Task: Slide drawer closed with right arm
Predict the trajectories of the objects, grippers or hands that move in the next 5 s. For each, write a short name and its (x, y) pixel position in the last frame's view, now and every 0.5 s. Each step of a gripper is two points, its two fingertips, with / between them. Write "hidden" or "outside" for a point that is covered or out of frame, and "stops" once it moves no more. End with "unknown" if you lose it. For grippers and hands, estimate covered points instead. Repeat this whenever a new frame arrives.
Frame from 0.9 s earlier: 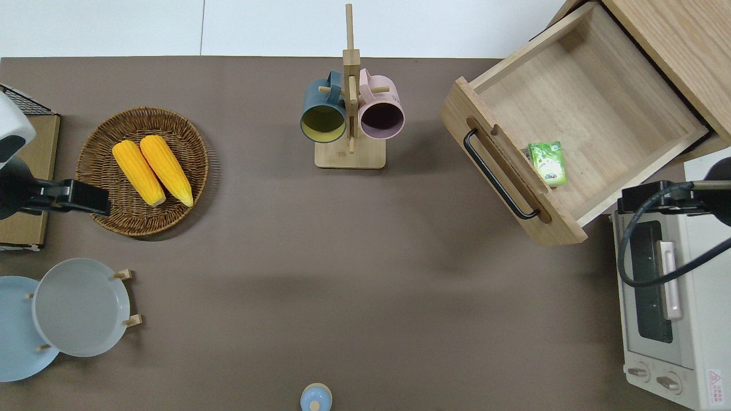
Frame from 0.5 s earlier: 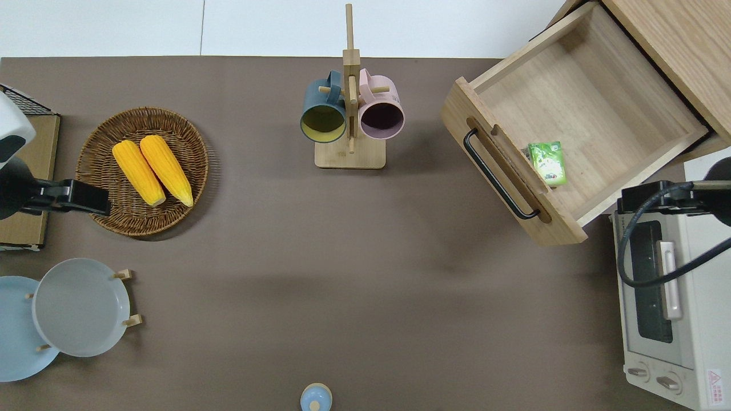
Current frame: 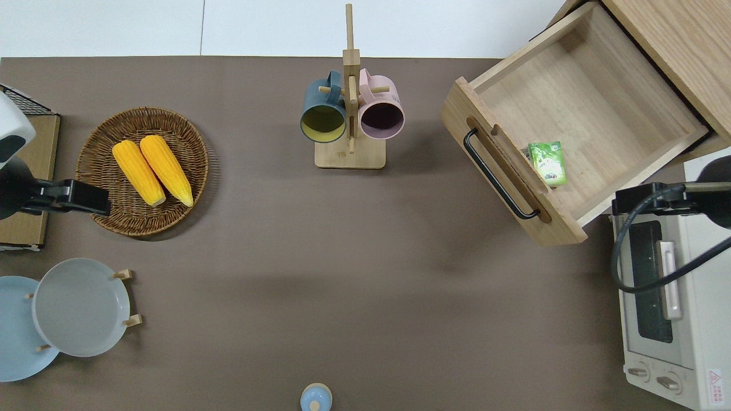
right gripper: (613, 196)/(613, 209) (631, 201)/(631, 212) (640, 204)/(640, 215) (646, 205)/(646, 217) (545, 205)/(545, 217) (465, 208)/(468, 218) (444, 207)/(449, 215) (455, 197)/(461, 205) (475, 184)/(481, 192) (495, 172)/(501, 180) (506, 166)/(512, 174)

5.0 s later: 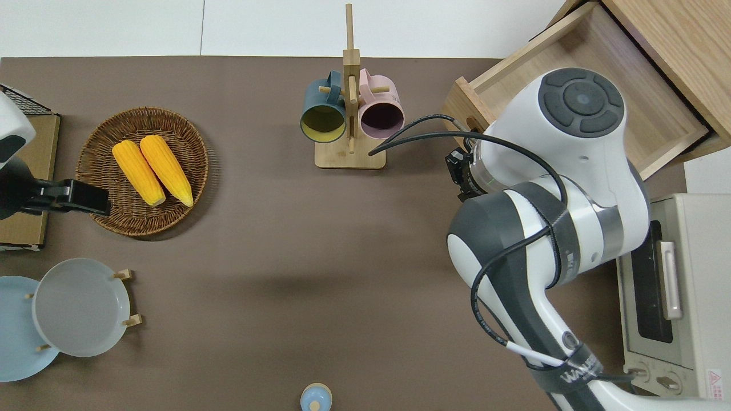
wooden drawer with black handle: (577, 121) (608, 101) (634, 82) (649, 72) (676, 53) (693, 40) stops
right gripper: (506, 166)/(512, 174) (540, 142)/(546, 150) (567, 124)/(573, 132) (582, 114)/(588, 122) (614, 98)/(619, 106) (634, 89)/(640, 97) (630, 90)/(636, 98) (618, 94)/(624, 102) (607, 97)/(612, 105) (608, 139)/(611, 148) (609, 181)/(611, 191)

